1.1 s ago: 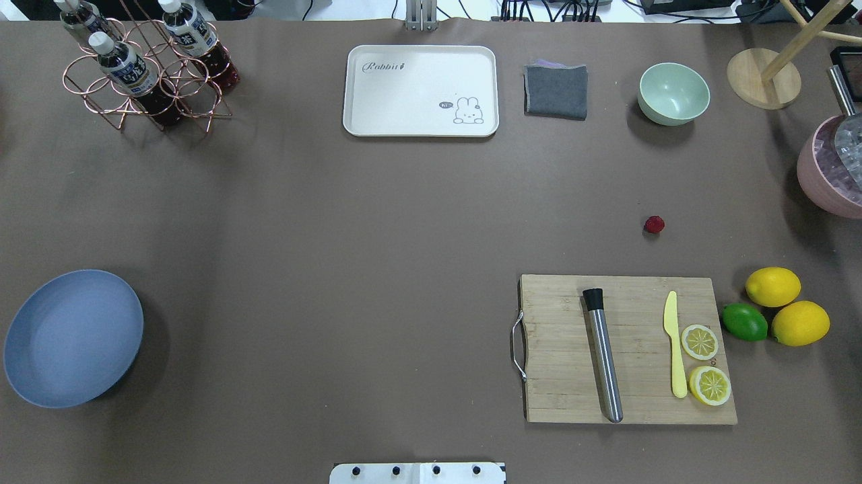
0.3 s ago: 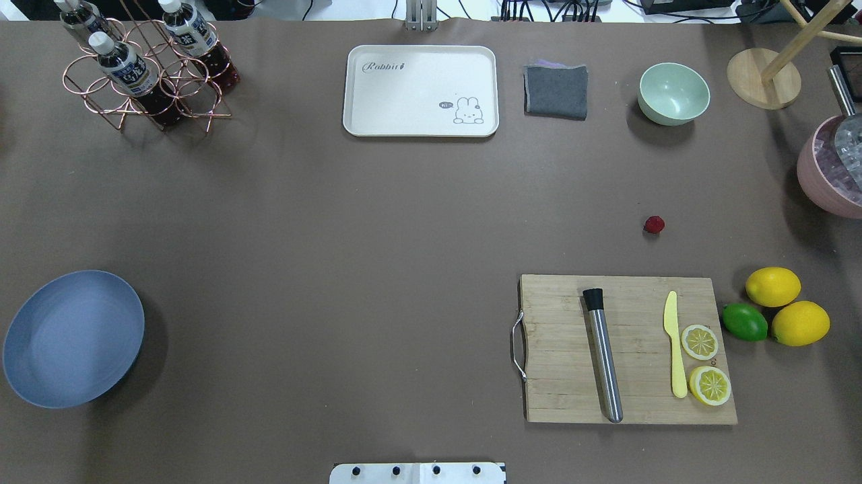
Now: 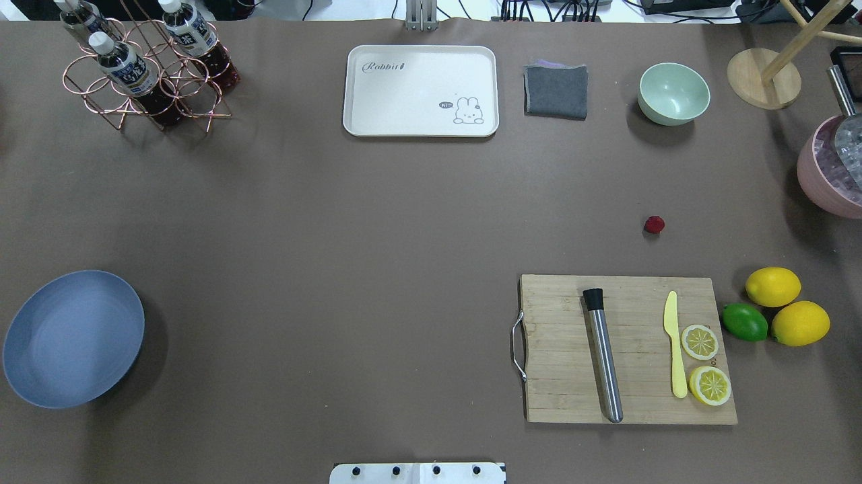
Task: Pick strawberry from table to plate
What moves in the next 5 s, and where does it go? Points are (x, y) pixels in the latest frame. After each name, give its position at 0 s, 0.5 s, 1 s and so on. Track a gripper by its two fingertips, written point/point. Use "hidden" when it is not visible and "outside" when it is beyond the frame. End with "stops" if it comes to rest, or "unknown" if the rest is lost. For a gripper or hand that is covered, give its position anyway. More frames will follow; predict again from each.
blue plate: (73, 339) (73, 339) (73, 339) (78, 340) (90, 341) (102, 343) (184, 298) (309, 262) (391, 268) (419, 287) (420, 292)
robot's left gripper: outside outside outside/(5, 295) (0, 316)/(33, 323) (15, 328)/(37, 333) (34, 328)/(36, 329) (113, 291)/(114, 291) (249, 259)/(251, 258) (328, 271)/(330, 271) (351, 290)/(353, 289) (337, 293)/(368, 286)
robot's right gripper: outside outside outside outside outside outside outside (767, 169)/(812, 167) (674, 188)/(721, 184) (640, 211)/(682, 205) (640, 221)/(659, 218)

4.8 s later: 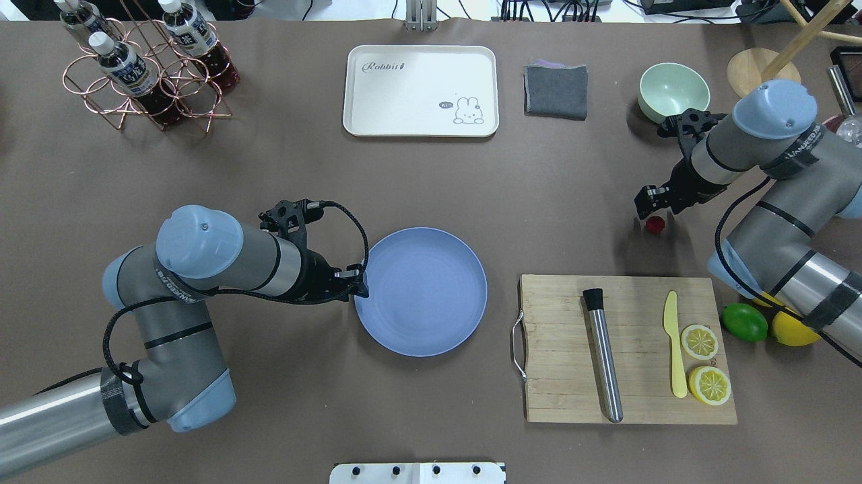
red strawberry: (655, 225) (655, 227) (647, 224) (497, 249) (428, 308) stops
robot's left gripper: (346, 292)/(361, 289) (327, 291)/(370, 282) (303, 281)/(346, 271) (203, 247)/(246, 244) (158, 229)/(201, 228) (156, 227)/(198, 227) (102, 208)/(145, 211) outside/(29, 203) outside outside outside
robot's right gripper: (637, 216)/(672, 210) (643, 223)/(656, 221) (593, 204)/(607, 203) (477, 246)/(492, 247) (421, 299)/(436, 301) (412, 302)/(441, 305) (489, 252)/(541, 259) (691, 211)/(743, 207) (860, 192)/outside outside outside

